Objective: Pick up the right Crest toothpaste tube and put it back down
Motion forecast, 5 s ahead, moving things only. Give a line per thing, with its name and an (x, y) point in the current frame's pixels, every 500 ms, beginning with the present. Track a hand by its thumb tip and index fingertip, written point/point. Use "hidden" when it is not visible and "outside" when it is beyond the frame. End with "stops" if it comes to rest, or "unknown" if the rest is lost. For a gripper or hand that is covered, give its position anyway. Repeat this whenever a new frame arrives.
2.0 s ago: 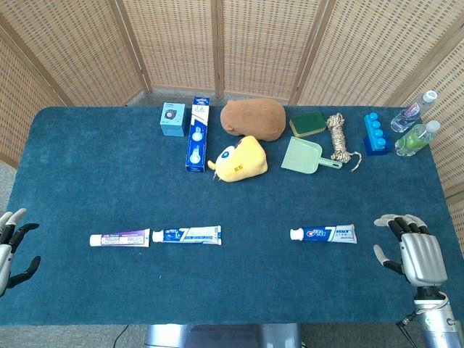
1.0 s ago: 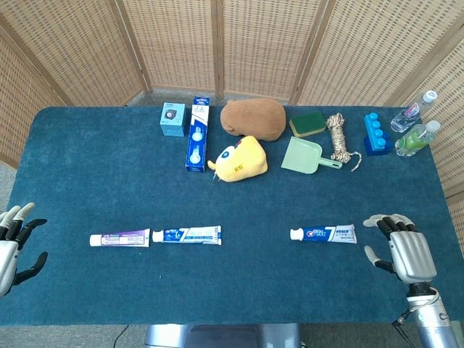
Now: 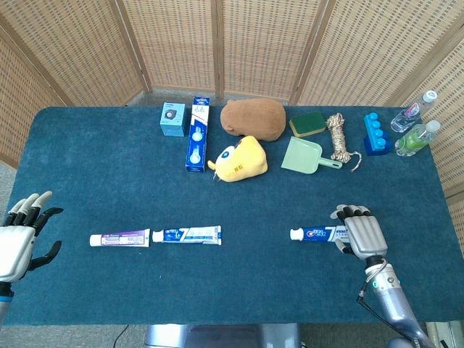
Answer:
blue Crest toothpaste tube: (323, 234) (323, 234) (323, 234) (322, 235) (316, 232) (312, 230) (309, 234) (293, 243) (272, 249) (252, 256) (241, 260)
left robot hand: (59, 242)/(62, 210) (59, 243)/(62, 211) (57, 244)/(60, 212) (54, 244)/(56, 212) (51, 246)/(52, 213) (54, 246)/(55, 214) (72, 242)/(76, 212) (114, 238)/(124, 211) (152, 241)/(166, 215) (178, 247)/(194, 223) (188, 251)/(206, 228)
right robot hand: (338, 241)/(332, 217) (338, 243)/(334, 220) (337, 244)/(334, 224) (333, 244)/(331, 225) (327, 242)/(327, 225) (321, 240)/(324, 225) (315, 244)/(320, 228) (300, 253)/(304, 235) (281, 259)/(284, 240) (262, 266)/(264, 246) (250, 270)/(252, 251)

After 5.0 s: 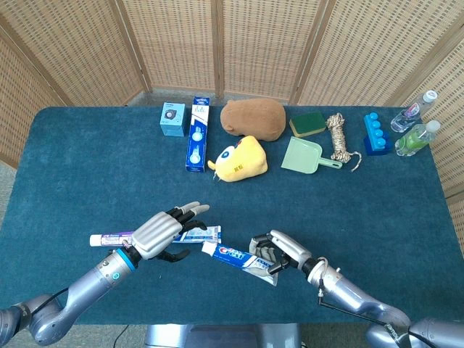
blue Crest toothpaste tube: (241, 260) (235, 257) (233, 257) (235, 257) (238, 257) (237, 254) (236, 250) (239, 244) (244, 237) (250, 226) (264, 221)
left robot hand: (188, 251)/(206, 228) (192, 254)/(209, 231) (196, 251)/(210, 232) (199, 248)/(209, 235) (196, 244)/(207, 235) (196, 246)/(208, 236) (196, 245)/(207, 233) (195, 242)/(202, 234) (193, 242)/(196, 236) (186, 241)/(189, 236) (159, 231)/(167, 220)
right robot hand: (250, 270)/(252, 251) (244, 266)/(246, 248) (242, 266)/(244, 248) (244, 267)/(246, 248) (247, 266)/(249, 247) (246, 260)/(249, 244) (246, 256)/(249, 240) (249, 246)/(252, 233) (255, 235)/(257, 225) (261, 228)/(266, 217) (274, 224)/(280, 214)

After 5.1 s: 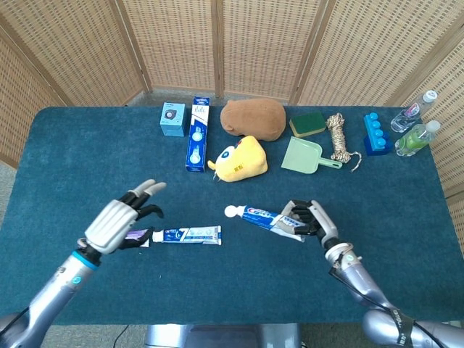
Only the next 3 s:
blue Crest toothpaste tube: (267, 220) (301, 218) (317, 217) (314, 216) (309, 223) stops
left robot hand: (152, 229)/(162, 216) (85, 228)/(92, 212) (48, 232)/(53, 214) (39, 233)/(44, 213) (38, 235)/(42, 215) (34, 245)/(38, 225) (36, 258)/(38, 239)
right robot hand: (278, 224)/(283, 213) (310, 221)/(316, 211) (326, 219)/(330, 208) (328, 214)/(327, 197) (337, 209)/(338, 184) (344, 220)/(342, 198) (369, 230)/(367, 215)

